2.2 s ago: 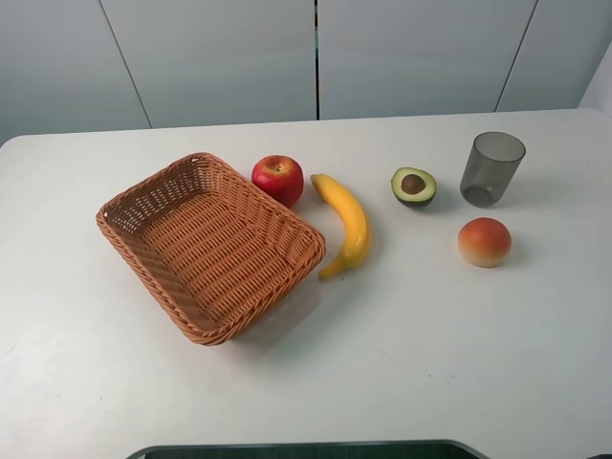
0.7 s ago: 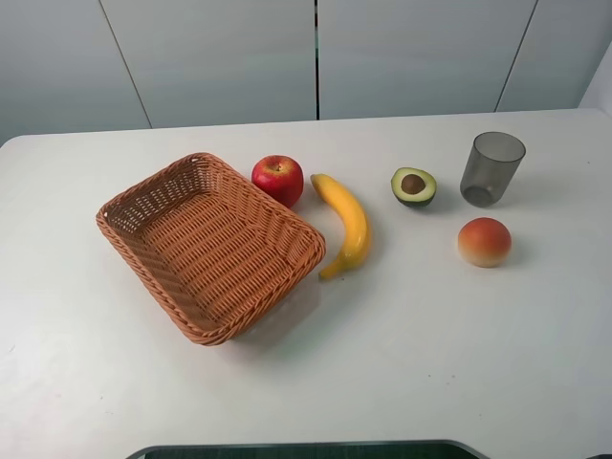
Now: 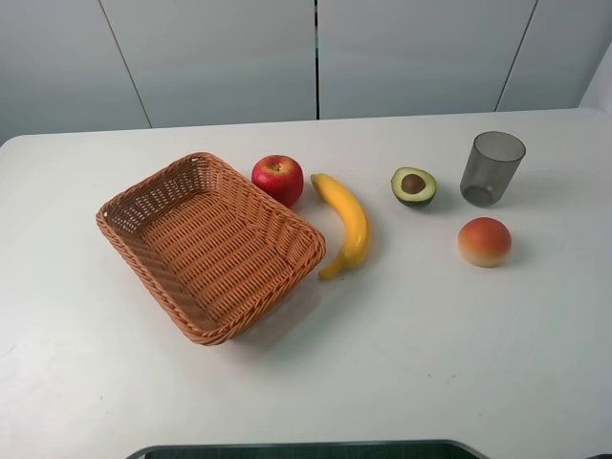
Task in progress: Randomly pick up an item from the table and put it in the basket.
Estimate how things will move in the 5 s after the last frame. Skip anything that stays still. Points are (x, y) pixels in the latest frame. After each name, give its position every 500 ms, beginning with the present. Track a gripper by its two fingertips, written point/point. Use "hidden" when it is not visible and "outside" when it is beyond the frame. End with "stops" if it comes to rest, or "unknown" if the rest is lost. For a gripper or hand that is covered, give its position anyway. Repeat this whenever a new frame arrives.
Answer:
yellow banana: (348, 224) (348, 224) (348, 224) (348, 224) (348, 224) (348, 224) (351, 223) (354, 223) (364, 213) (369, 190) (340, 188)
black robot gripper: outside (484, 134)/(545, 122) (348, 137)/(418, 122) (317, 159)/(379, 144) (310, 188)/(366, 168) (312, 203)/(364, 181) (324, 207)/(356, 189) (332, 210)/(351, 194) (338, 197)/(356, 182) (335, 170)/(354, 155) (298, 167)/(318, 151)

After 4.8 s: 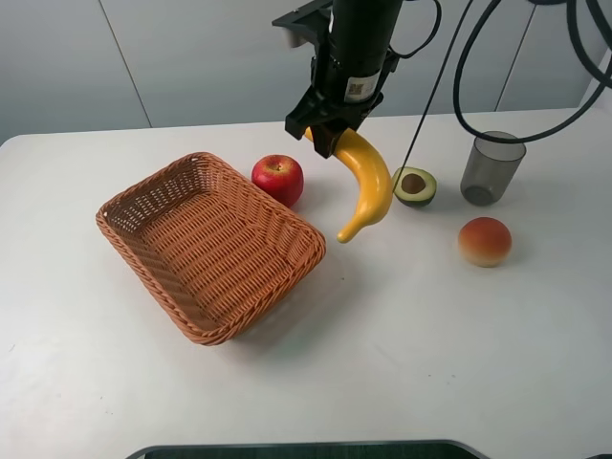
yellow banana: (363, 178) (318, 194) (275, 204) (231, 215) (231, 227) (232, 240) stops
black robot gripper: (325, 158)/(344, 142) (278, 174)/(299, 157) (239, 186)/(261, 169) (200, 198)/(223, 181) (216, 194)/(254, 162) (234, 190)/(288, 141) (341, 182)/(410, 147) (511, 183)/(590, 163) outside outside outside

